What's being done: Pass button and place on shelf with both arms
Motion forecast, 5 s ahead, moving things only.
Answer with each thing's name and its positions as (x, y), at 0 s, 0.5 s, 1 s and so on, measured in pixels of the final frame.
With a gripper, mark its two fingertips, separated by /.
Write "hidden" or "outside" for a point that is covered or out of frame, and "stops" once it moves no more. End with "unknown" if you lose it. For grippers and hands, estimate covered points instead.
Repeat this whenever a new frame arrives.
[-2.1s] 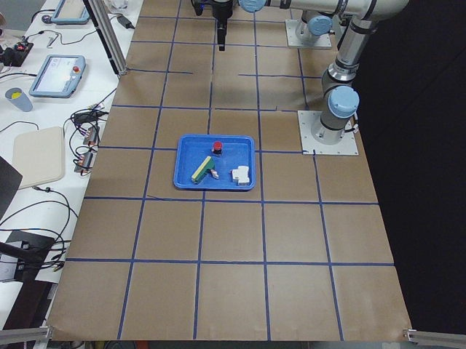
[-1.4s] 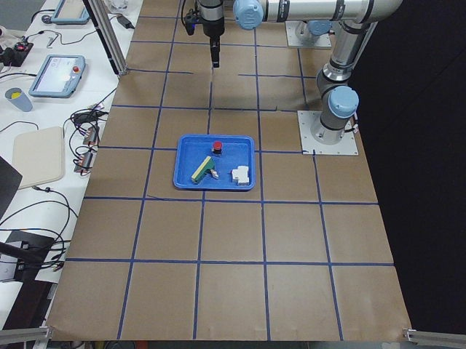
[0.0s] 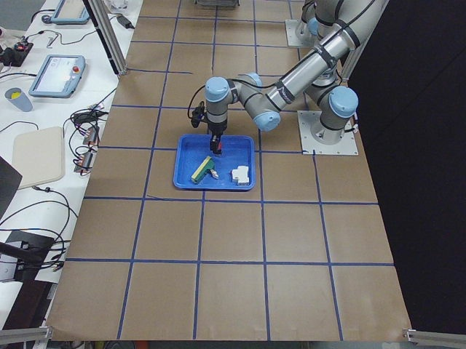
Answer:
red push button: (217, 148) (216, 148) (215, 148) (214, 126) (211, 86) (214, 56) (218, 38) hidden hidden hidden hidden
robot's left gripper: (217, 152)/(221, 136) (217, 154)/(221, 139) (218, 151)/(220, 144) (214, 136)/(216, 129) (211, 92)/(213, 84) (213, 52)/(214, 43) (219, 29)/(220, 19) (228, 13)/(229, 4) (229, 1)/outside outside outside

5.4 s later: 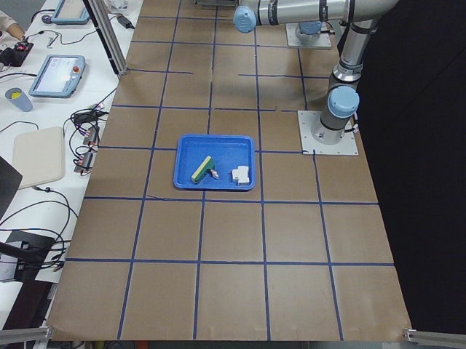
robot's left gripper: outside outside outside outside outside outside (222, 7)/outside (221, 34)/(218, 15) (222, 54)/(218, 39) (223, 63)/(222, 49) (224, 65)/(223, 51)

